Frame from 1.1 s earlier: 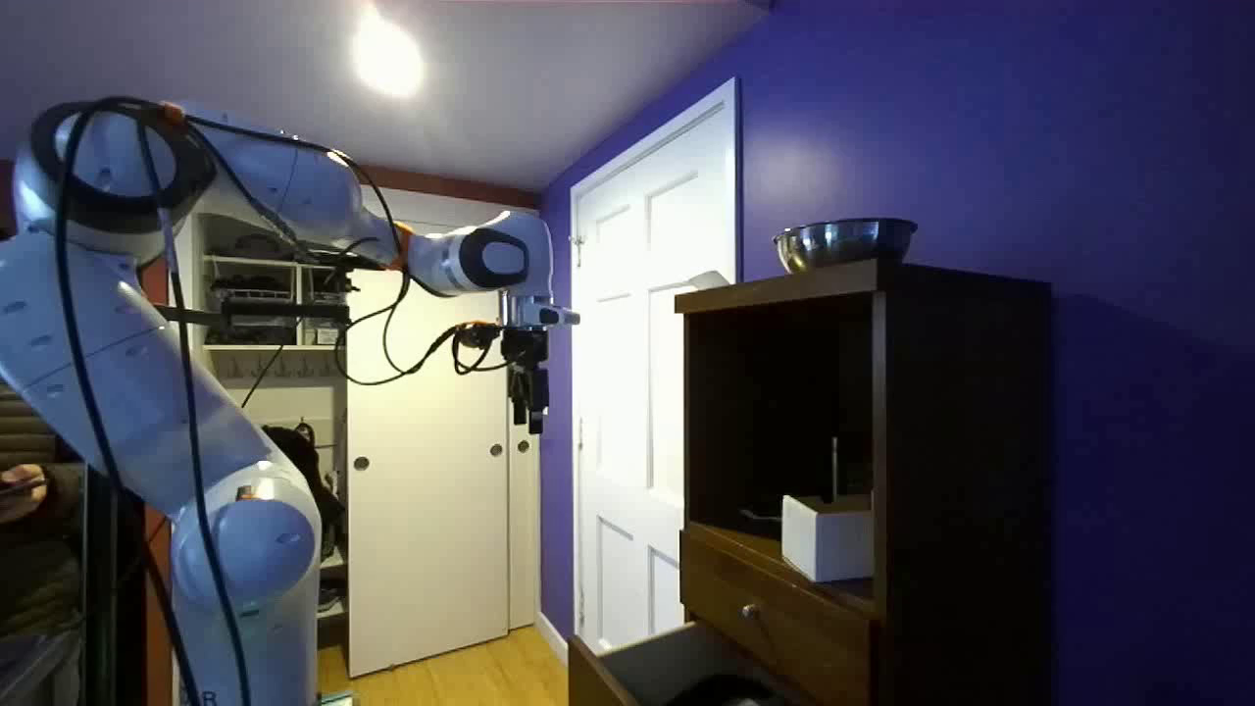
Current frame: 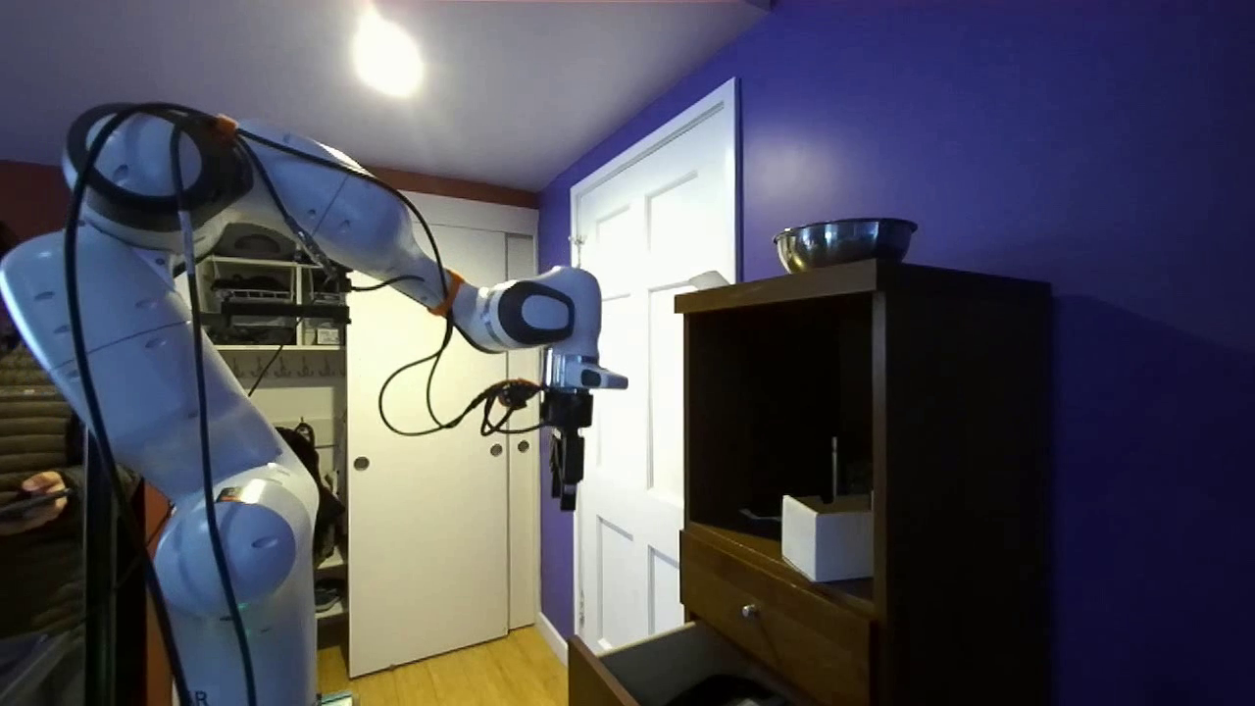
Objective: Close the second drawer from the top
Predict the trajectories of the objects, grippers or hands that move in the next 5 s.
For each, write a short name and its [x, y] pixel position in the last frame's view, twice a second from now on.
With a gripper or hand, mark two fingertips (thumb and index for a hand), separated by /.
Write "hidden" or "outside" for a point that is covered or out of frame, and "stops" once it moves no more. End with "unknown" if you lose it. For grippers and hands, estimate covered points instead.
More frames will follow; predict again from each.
dark wooden drawer: [686, 679] [686, 679] [686, 679] [686, 679] [686, 679] [686, 679] [687, 679] [691, 678] [704, 677] stops
human hand: [23, 484]/[41, 498] [25, 487]/[43, 500] [27, 490]/[45, 502] [25, 492]/[44, 504] [41, 488]/[55, 500] stops
gripper: [569, 510]/[560, 498] [557, 643]/[547, 616] [559, 653]/[548, 622] [583, 691]/[573, 642] outside/[601, 666] outside outside/[581, 701] outside/[606, 691] [654, 666]/[635, 617] [679, 635]/[654, 591] outside/[623, 700]

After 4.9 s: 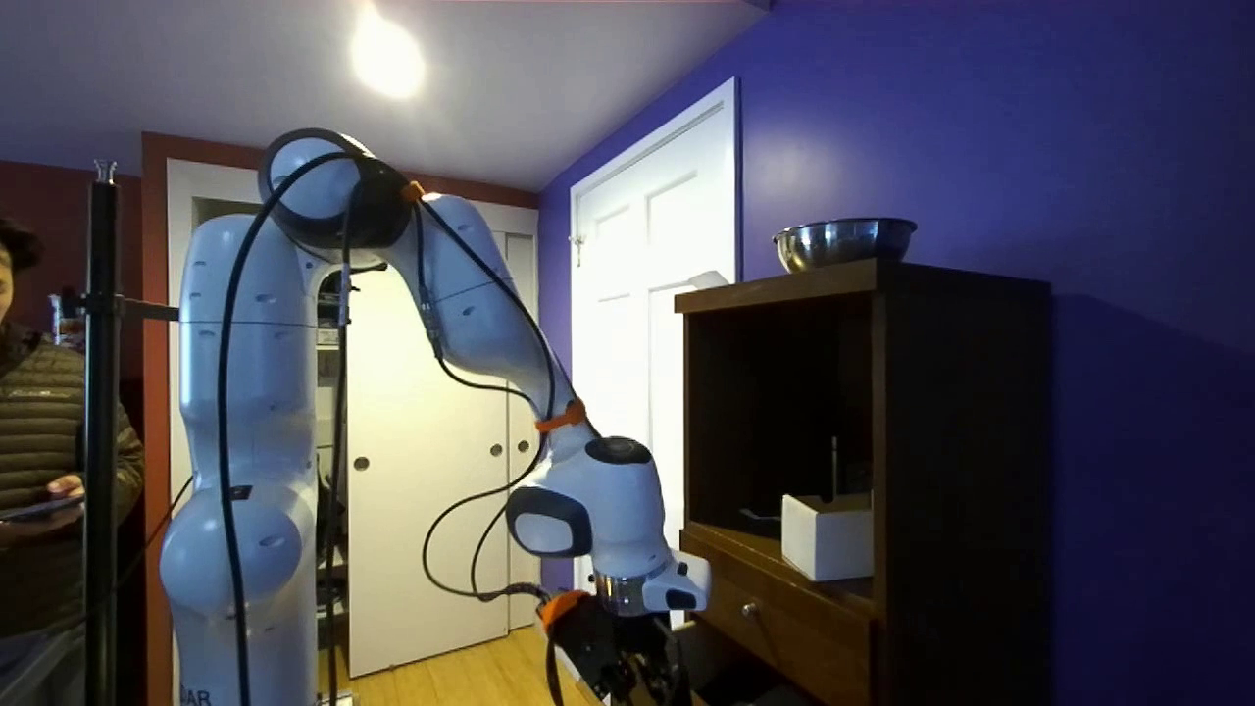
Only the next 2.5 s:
dark wooden drawer: [710, 677] [723, 675] [725, 675] [734, 677] [744, 681] [749, 682]
gripper: outside/[629, 690] outside outside/[637, 683] [703, 692]/[674, 651] outside/[711, 679] outside

